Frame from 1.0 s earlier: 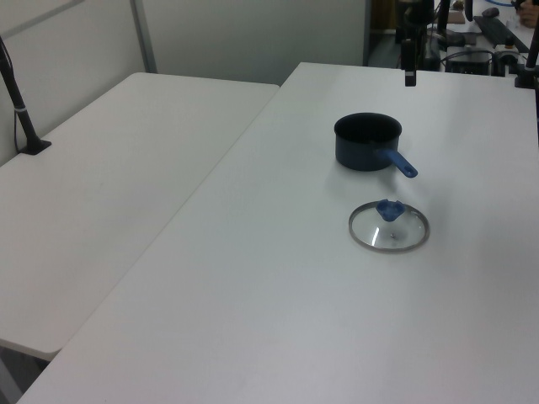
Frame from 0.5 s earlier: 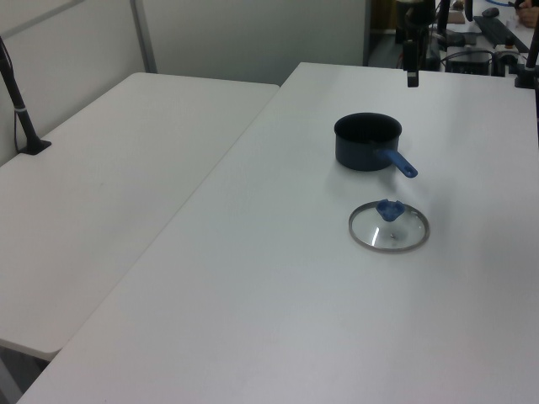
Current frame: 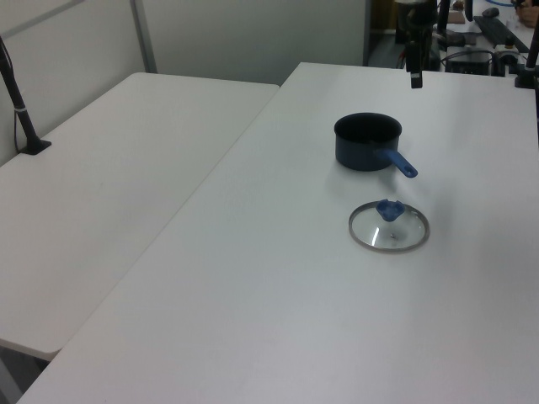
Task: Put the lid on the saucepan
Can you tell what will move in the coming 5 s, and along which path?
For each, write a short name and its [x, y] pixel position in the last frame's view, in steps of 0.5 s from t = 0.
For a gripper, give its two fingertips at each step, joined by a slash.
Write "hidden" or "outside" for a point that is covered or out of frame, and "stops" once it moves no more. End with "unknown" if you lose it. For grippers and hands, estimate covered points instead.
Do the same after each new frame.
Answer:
glass lid with blue knob: [389, 225] [389, 225] [389, 225] [389, 225] [389, 225] [389, 225] [387, 225] [384, 227] [382, 225] [379, 214] [374, 188]
gripper: [419, 72]/[411, 90] [417, 76]/[409, 93] [390, 106]/[386, 126] [377, 149]/[375, 172] [384, 187]/[384, 213] [386, 200]/[385, 226] [383, 203]/[381, 226] [378, 206]/[375, 226] [377, 207]/[374, 223] [373, 198]/[369, 214] [372, 168]/[367, 183]

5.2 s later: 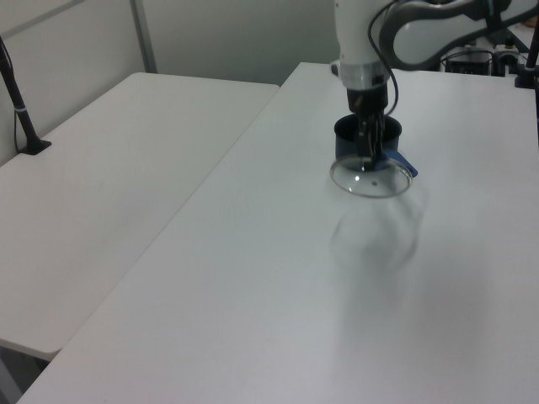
glass lid with blue knob: [371, 175] [368, 140] [367, 124] [368, 117] [373, 117] [376, 122] [376, 122] [372, 123] [369, 124] stops
gripper: [369, 156]/[362, 170] [371, 121]/[360, 132] [373, 107]/[360, 116] [373, 103]/[359, 112] [380, 102]/[366, 111] [380, 108]/[366, 117] [379, 108]/[365, 117] [376, 108]/[362, 117] [371, 111]/[357, 121] [370, 112]/[356, 121] [372, 108]/[351, 123]

